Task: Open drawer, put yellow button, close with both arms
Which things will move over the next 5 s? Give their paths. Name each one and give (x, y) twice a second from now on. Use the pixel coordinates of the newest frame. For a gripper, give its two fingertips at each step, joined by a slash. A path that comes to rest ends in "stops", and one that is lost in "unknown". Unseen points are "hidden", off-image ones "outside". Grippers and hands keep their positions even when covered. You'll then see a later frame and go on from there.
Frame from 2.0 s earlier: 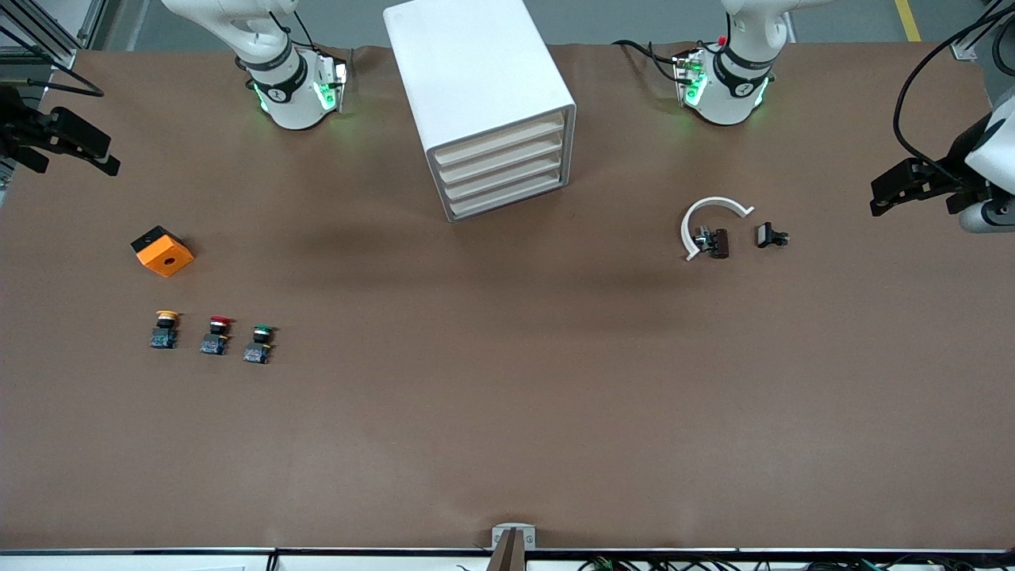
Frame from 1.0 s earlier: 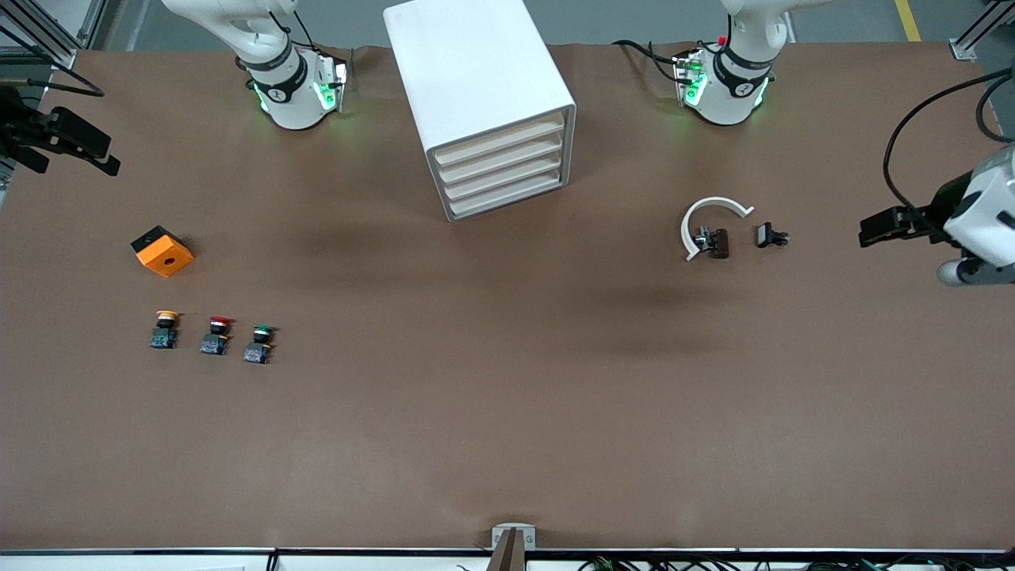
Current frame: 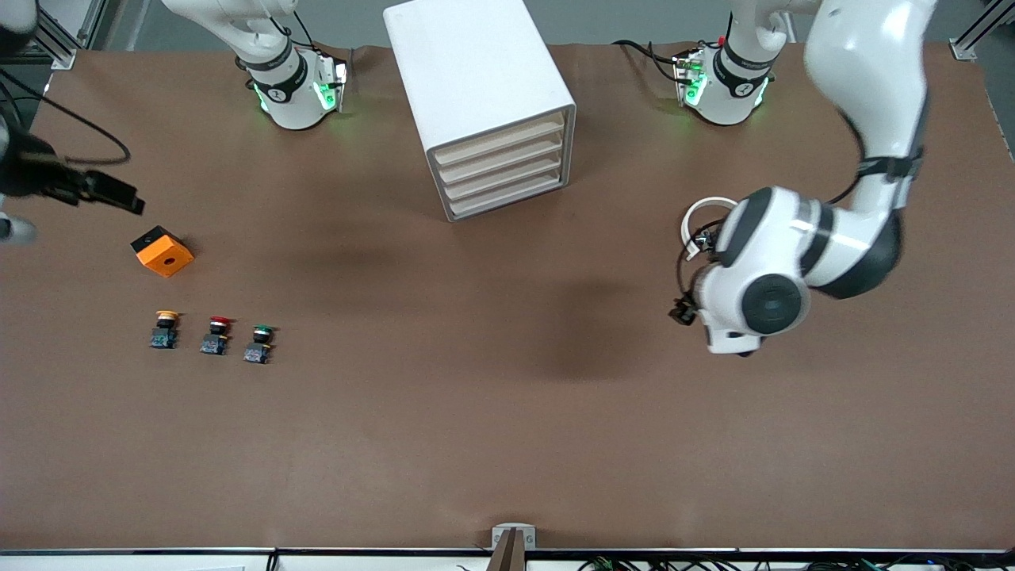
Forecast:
yellow push button: (163, 330) (163, 330) (163, 330) (163, 330) (163, 330) (163, 330) (163, 330) (197, 314) (239, 294) (283, 274) (368, 240)
white cabinet drawer: (500, 135) (500, 135) (500, 135) (500, 135) (500, 135) (500, 135) (500, 135) (504, 145) (509, 158) (514, 170) (514, 170)
robot's left gripper: (683, 301)/(714, 264) (605, 263)/(607, 220) (575, 211)/(567, 173) (548, 185)/(541, 154) (528, 166)/(523, 138) (512, 164)/(507, 138) (505, 148)/(504, 142) (519, 172)/(518, 167) (532, 198)/(531, 193) (546, 226)/(542, 207) (588, 277)/(581, 235)
robot's right gripper: (80, 198)/(139, 206) (98, 257)/(153, 267) (104, 315)/(152, 324) (117, 341)/(160, 346) (136, 344)/(177, 346) (138, 342)/(179, 341) (142, 339)/(177, 339) (156, 340)/(174, 339) (167, 331)/(187, 334) (270, 282)/(288, 292) (420, 225)/(437, 238)

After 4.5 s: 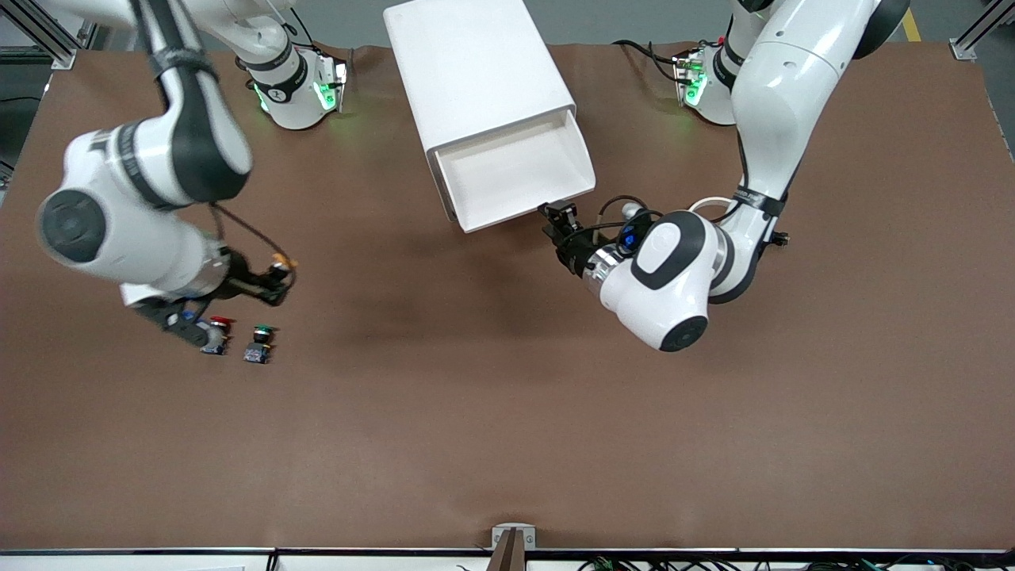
yellow push button: (278, 276) (362, 242) (447, 209) (532, 175) (544, 174) (553, 174) (552, 174) (552, 174) (552, 174) hidden hidden
robot's left gripper: (545, 223)/(541, 206) (583, 274)/(576, 232) (668, 308)/(663, 258) (736, 306)/(739, 251) (776, 290)/(802, 240) (756, 288)/(791, 246) (701, 293)/(739, 261) (615, 282)/(656, 258) (559, 249)/(601, 229) (533, 214)/(576, 200) (510, 187)/(552, 174)
robot's right gripper: (261, 285)/(280, 295) (412, 229)/(429, 241) (486, 185)/(502, 196) (513, 178)/(529, 190) (536, 179)/(551, 190) (535, 175)/(558, 191) (524, 171)/(561, 197) (468, 197)/(513, 221) (343, 239)/(397, 254) (184, 265)/(244, 268) (44, 266)/(104, 261)

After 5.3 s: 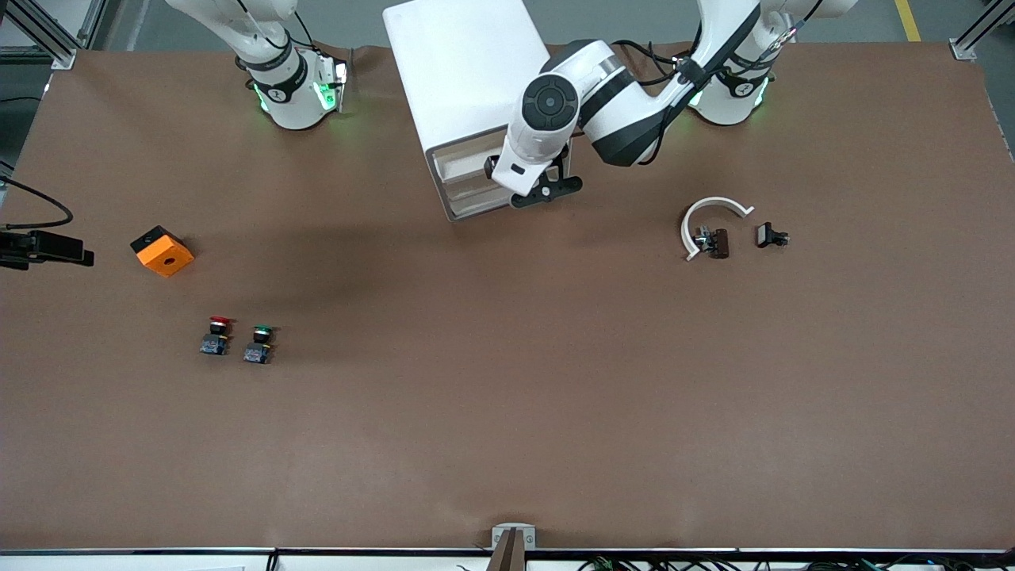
robot's left gripper: (501, 174)/(543, 161) (496, 169)/(538, 156) (490, 171)/(532, 158) (489, 167)/(531, 154) (485, 161)/(528, 149) (522, 213)/(563, 195) (681, 301)/(721, 267) (821, 303)/(864, 268) (884, 259)/(949, 241) (886, 208)/(955, 196) (876, 180)/(945, 169)
robot's right gripper: (30, 263)/(90, 259) outside/(65, 257) outside/(49, 209) outside/(54, 190) (13, 174)/(81, 176) stops

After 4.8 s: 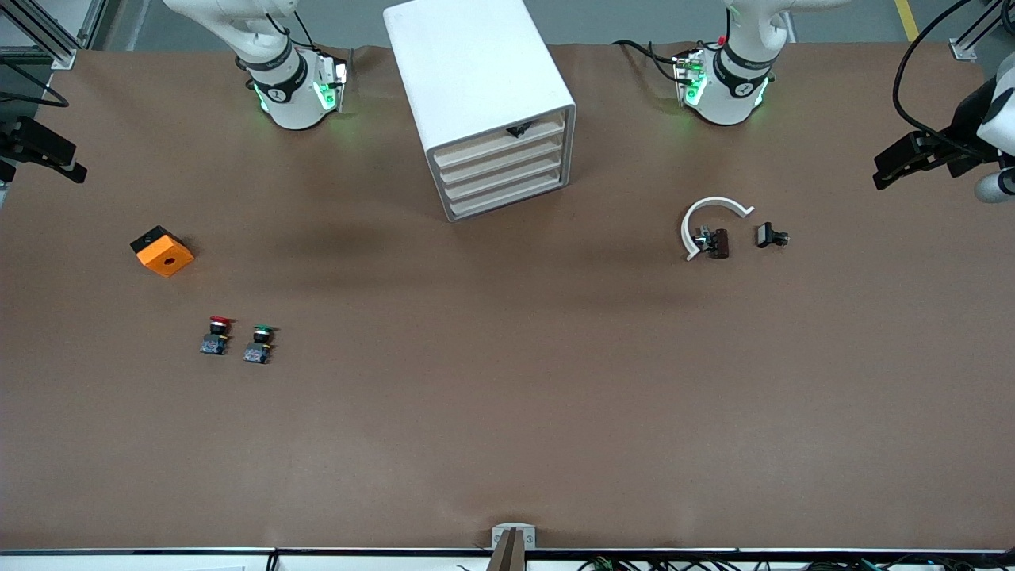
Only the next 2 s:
robot's left gripper: (879, 184)/(948, 172) (874, 183)/(944, 172) (847, 181)/(914, 173) (849, 178)/(914, 171) (857, 177)/(923, 170)

